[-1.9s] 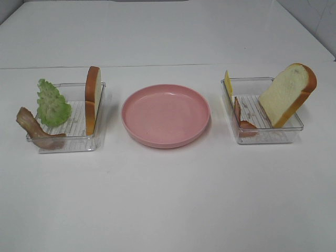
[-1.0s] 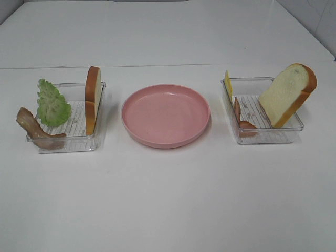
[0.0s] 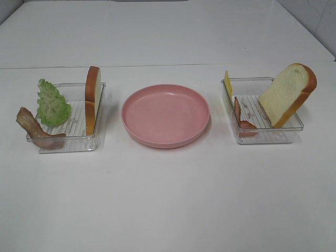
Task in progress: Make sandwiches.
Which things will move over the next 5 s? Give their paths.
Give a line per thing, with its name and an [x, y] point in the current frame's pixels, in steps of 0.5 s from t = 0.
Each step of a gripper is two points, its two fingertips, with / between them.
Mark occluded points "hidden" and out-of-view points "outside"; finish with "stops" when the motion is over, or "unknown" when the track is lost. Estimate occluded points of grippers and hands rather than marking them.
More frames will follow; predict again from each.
white bread slice: [93, 100] [93, 100] [93, 100] [93, 100] [93, 100] [93, 100] [93, 98] [92, 92] [113, 74] [150, 74] [170, 98]
left gripper: outside outside outside [13, 57]/[66, 58] [43, 62]/[92, 63] [72, 79]/[114, 81] [77, 89]/[112, 92] [83, 77]/[102, 80] [100, 57]/[115, 60] [130, 59]/[146, 60] [151, 86]/[165, 85]

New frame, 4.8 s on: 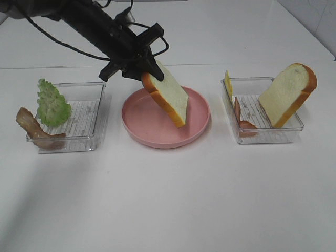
white bread slice: [166, 94] [177, 104] [173, 108] [169, 112] [166, 117] stops
green lettuce leaf: [53, 104] [53, 104] [53, 104] [53, 104] [53, 104] [53, 104] [53, 104] [53, 104] [53, 104] [53, 105] [98, 93]
left gripper: [147, 81]/[162, 80] [157, 94]/[171, 92] [149, 106]/[178, 95] [135, 103]/[171, 91] [119, 90]/[155, 83] [68, 43]/[106, 39] [22, 45]/[60, 42] [10, 79]/[48, 77] [28, 100]/[53, 99] [38, 98]/[43, 98] [86, 88]/[90, 87]

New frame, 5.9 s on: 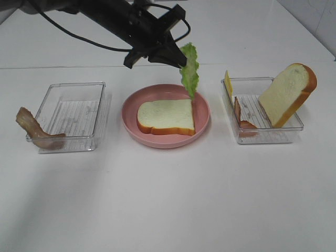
green lettuce leaf: [190, 70] [181, 92] [172, 111] [169, 112] stops
left gripper: [181, 67]/[185, 65] [166, 88]/[174, 85] [151, 105]/[165, 102] [115, 81]/[146, 82] [74, 41]/[110, 45] [23, 39]/[64, 41] [2, 75]/[34, 75] [0, 111]/[27, 109] [4, 120]/[37, 118] [11, 121]/[42, 121] [18, 120]/[40, 122]

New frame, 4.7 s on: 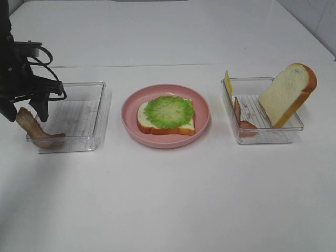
brown bacon strip: [38, 132] [38, 132] [40, 132] [93, 111] [146, 89] [189, 83] [187, 102] [178, 107] [173, 111] stops
left gripper: [13, 121]/[44, 122] [20, 121]/[38, 122] [28, 120]/[33, 121] [84, 98]/[89, 98] [141, 77]/[146, 75] [183, 71]/[188, 68] [177, 90]/[183, 88] [159, 98]/[176, 91] [138, 90]/[170, 80] [74, 50]/[117, 49] outside

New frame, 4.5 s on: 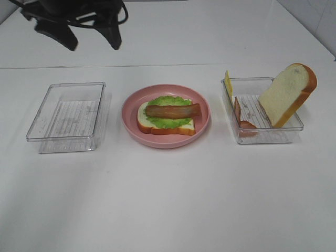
right gripper: outside outside outside outside outside outside outside outside outside [227, 98]/[252, 101] [227, 106]/[245, 108]

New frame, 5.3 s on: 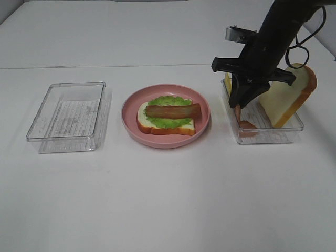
pinkish bacon strip: [243, 120] [243, 120] [219, 109] [183, 93] [147, 77] [142, 80] [148, 90] [160, 100] [169, 107] stops
right gripper: [232, 107]/[241, 108] [236, 109]/[241, 109] [215, 95]/[219, 97] [181, 75]/[185, 77] [148, 54]/[151, 57] [147, 61]/[151, 64] [160, 78]/[163, 81] [173, 88]/[179, 91] [170, 93]/[196, 103] [189, 78]/[218, 84] [212, 60]/[238, 60]

